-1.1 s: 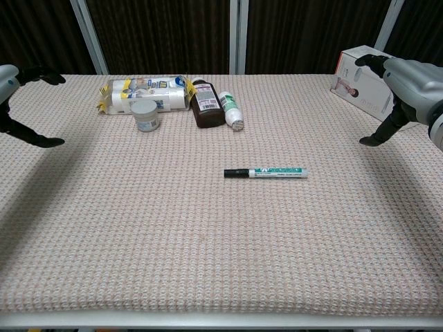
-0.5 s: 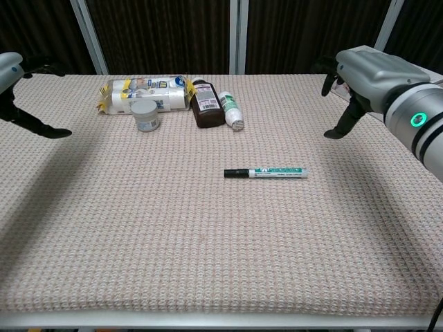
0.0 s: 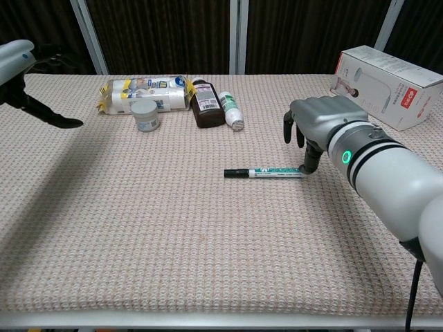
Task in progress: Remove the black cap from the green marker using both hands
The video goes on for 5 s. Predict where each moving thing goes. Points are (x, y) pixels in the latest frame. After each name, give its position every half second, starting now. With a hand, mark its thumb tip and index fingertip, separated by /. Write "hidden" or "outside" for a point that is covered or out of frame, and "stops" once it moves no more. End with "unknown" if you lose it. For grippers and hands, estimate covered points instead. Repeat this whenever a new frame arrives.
green and white marker: (273, 173) (273, 173) (273, 173) (273, 174) (274, 158) (261, 122) (239, 104) (219, 101) (216, 100) (226, 106) (234, 111)
black marker cap: (236, 174) (236, 174) (236, 174) (236, 177) (238, 161) (223, 122) (201, 103) (182, 100) (178, 99) (188, 105) (197, 109)
left robot hand: (82, 124)/(76, 66) (87, 129)/(82, 71) (86, 133)/(86, 76) (85, 136)/(88, 79) (92, 131)/(93, 74) (110, 120)/(110, 68) (134, 113)/(133, 71) (158, 110)/(156, 79) (172, 110)/(168, 85) (173, 112)/(170, 89) (171, 116)/(168, 93)
right robot hand: (301, 169)/(287, 142) (302, 178)/(286, 156) (297, 181)/(284, 163) (294, 183)/(282, 167) (295, 167)/(284, 151) (280, 132)/(271, 116) (257, 116)/(250, 99) (236, 113)/(230, 96) (232, 113)/(227, 95) (244, 119)/(237, 102) (253, 123)/(246, 105)

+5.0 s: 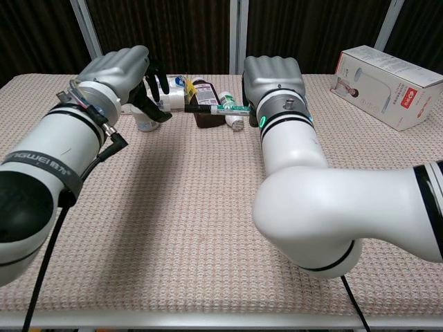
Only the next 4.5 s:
green and white marker: (235, 111) (229, 110) (225, 113) (224, 113) (226, 113) (241, 120) (275, 148) (280, 178) stops
black marker cap: (197, 109) (191, 108) (188, 111) (186, 111) (186, 110) (172, 115) (139, 141) (132, 165) stops
left robot hand: (170, 116)/(167, 93) (187, 121)/(182, 101) (191, 119)/(186, 102) (192, 119)/(187, 104) (191, 116)/(186, 104) (177, 121)/(171, 109) (144, 146)/(137, 136) (106, 163)/(105, 115) (44, 161)/(41, 93) outside
right robot hand: (253, 123)/(246, 105) (248, 123)/(241, 104) (245, 126)/(237, 108) (243, 126)/(235, 108) (245, 126)/(238, 107) (261, 134)/(253, 115) (295, 159)/(287, 143) (330, 177)/(318, 121) (388, 172)/(379, 95) outside

